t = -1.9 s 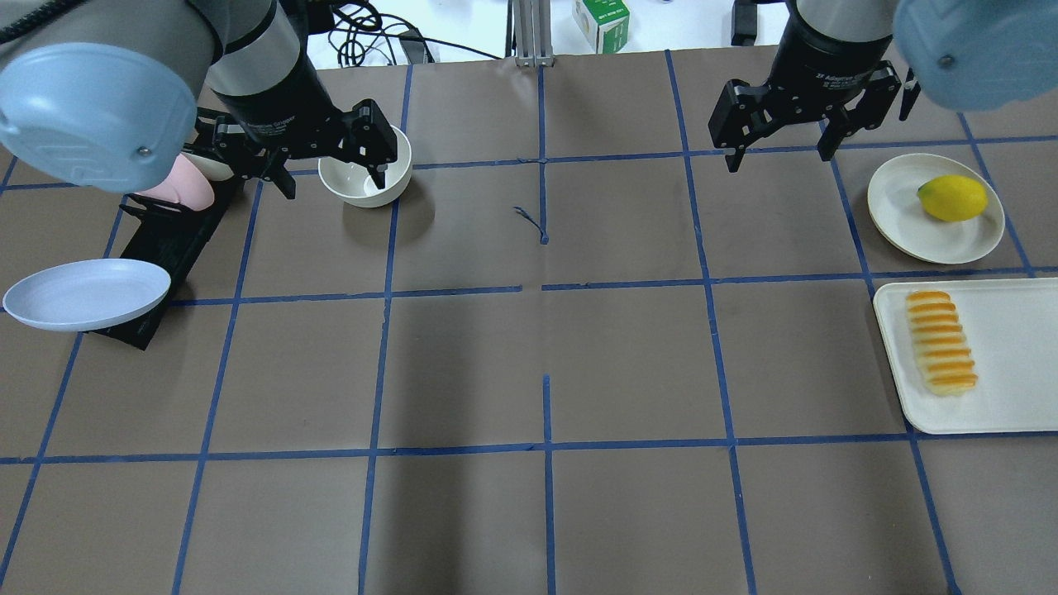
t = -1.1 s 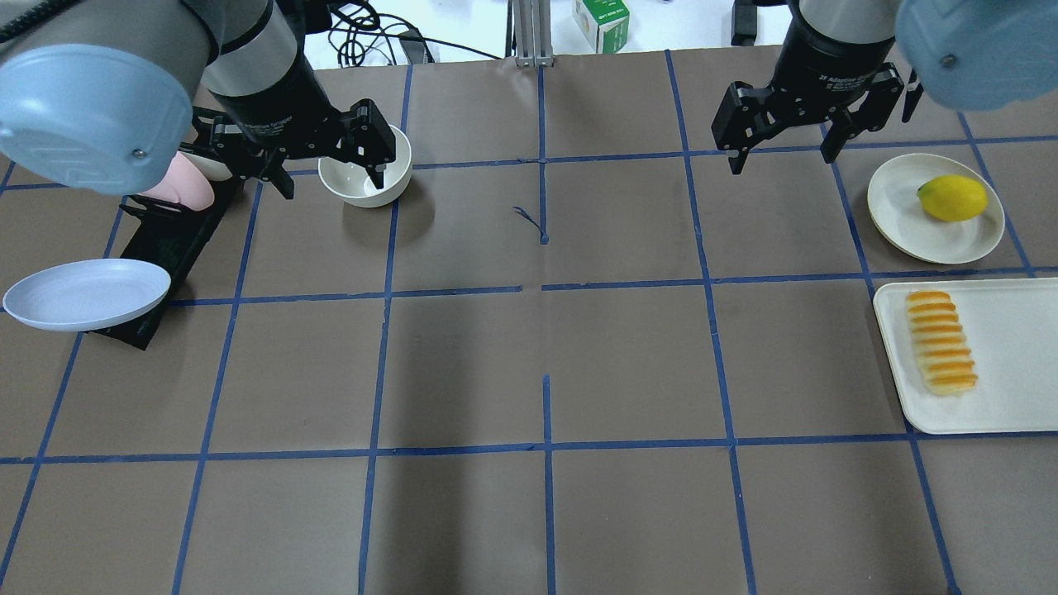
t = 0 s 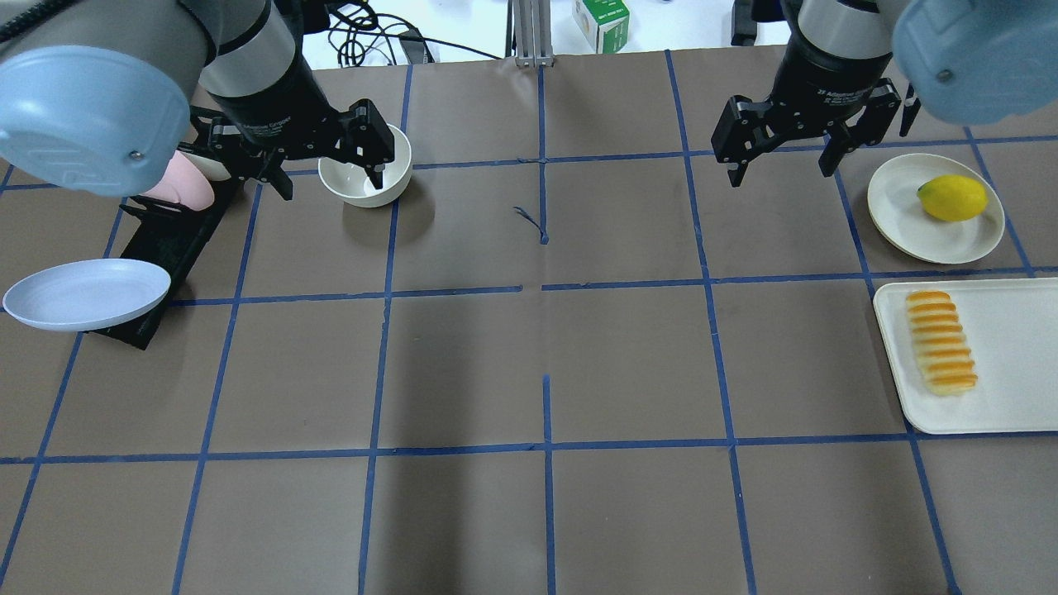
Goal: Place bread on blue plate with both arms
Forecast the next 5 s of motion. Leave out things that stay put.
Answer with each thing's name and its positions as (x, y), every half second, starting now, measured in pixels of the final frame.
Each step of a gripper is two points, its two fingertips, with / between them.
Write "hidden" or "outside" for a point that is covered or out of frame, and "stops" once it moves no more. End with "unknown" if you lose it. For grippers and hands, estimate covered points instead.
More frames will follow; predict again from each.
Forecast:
robot's left gripper: (295, 193)/(377, 182) (295, 193)/(377, 182) (295, 195)/(377, 183) (292, 197)/(374, 185) (287, 200)/(368, 188) (167, 192)/(246, 165) (17, 241)/(90, 195) outside/(41, 261) outside/(33, 289) outside/(33, 303) outside/(37, 305)
robot's right gripper: (735, 180)/(819, 171) (735, 179)/(819, 172) (737, 180)/(821, 174) (737, 182)/(821, 176) (736, 183)/(821, 177) (769, 201)/(852, 197) (851, 251)/(925, 252) (907, 299)/(974, 298) (920, 326)/(982, 322) (910, 337)/(970, 334) (905, 343)/(960, 341)

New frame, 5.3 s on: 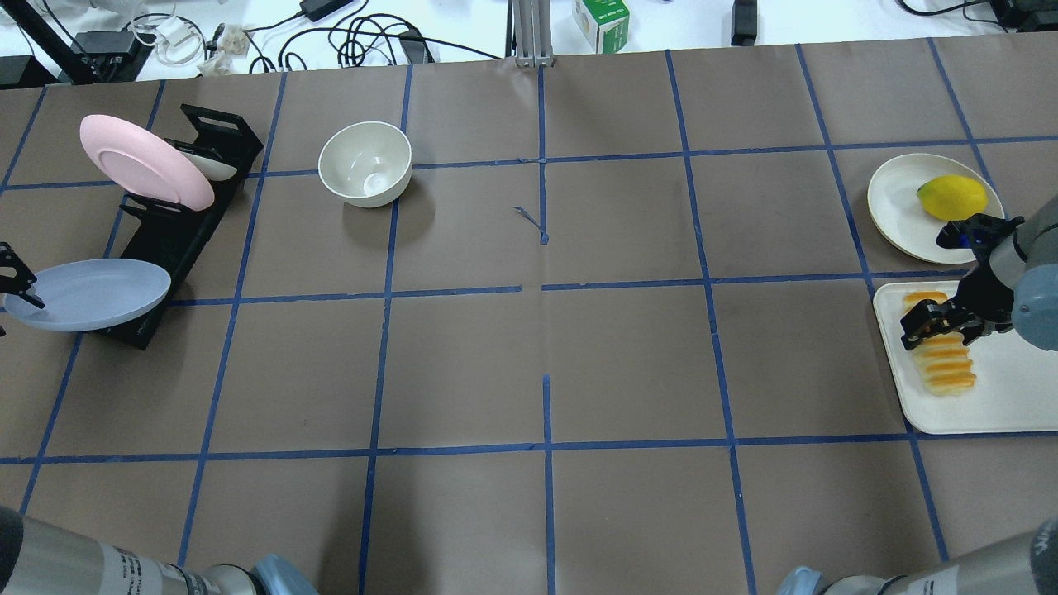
blue plate: (88, 294) (78, 299) (79, 304) (149, 287) (273, 254) (416, 240) (503, 252) (532, 271) stops
ridged golden bread: (939, 342) (942, 339) (950, 325) (961, 305) (974, 280) (939, 234) (857, 213) (757, 219) (669, 230) (602, 245) (565, 258)
robot's left gripper: (13, 322)/(31, 309) (11, 315)/(11, 315) outside (72, 313)/(72, 313) (246, 262)/(246, 262) (395, 253)/(395, 253) (463, 274)/(463, 274) (481, 294)/(497, 278) (450, 269)/(497, 234) (364, 217)/(433, 194) (304, 212)/(388, 199)
robot's right gripper: (908, 344)/(955, 342) (929, 342)/(940, 342) (937, 329)/(948, 329) (956, 305)/(965, 304) (966, 276)/(974, 276) (943, 223)/(952, 222) (852, 214)/(862, 213) (752, 220)/(761, 221) (661, 229)/(669, 229) (594, 245)/(602, 245) (552, 261)/(560, 262)

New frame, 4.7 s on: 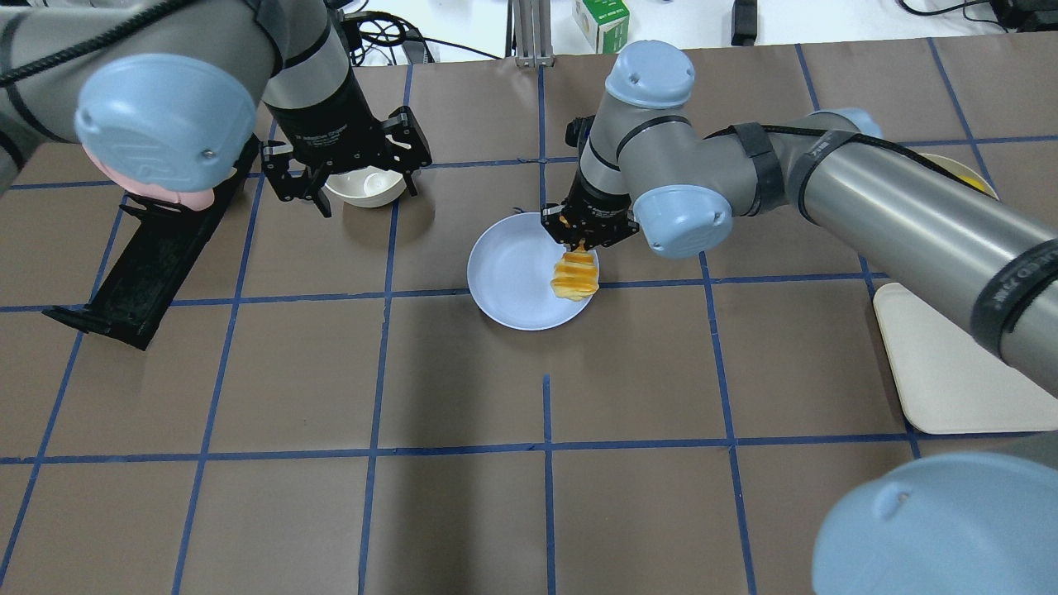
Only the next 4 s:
ridged golden bread: (577, 255) (554, 262) (555, 270) stops
robot's left gripper: (333, 210)/(410, 190) (298, 210)/(383, 200) (305, 209)/(389, 200) (301, 208)/(385, 201) (299, 206)/(384, 198) (298, 203)/(383, 196) (298, 203)/(383, 196) (298, 183)/(383, 176) (302, 180)/(386, 172)
robot's right gripper: (570, 253)/(578, 254) (544, 261)/(553, 263) (520, 239)/(575, 247) (605, 172)/(670, 173) (707, 167)/(790, 163) (715, 167)/(799, 163) stops

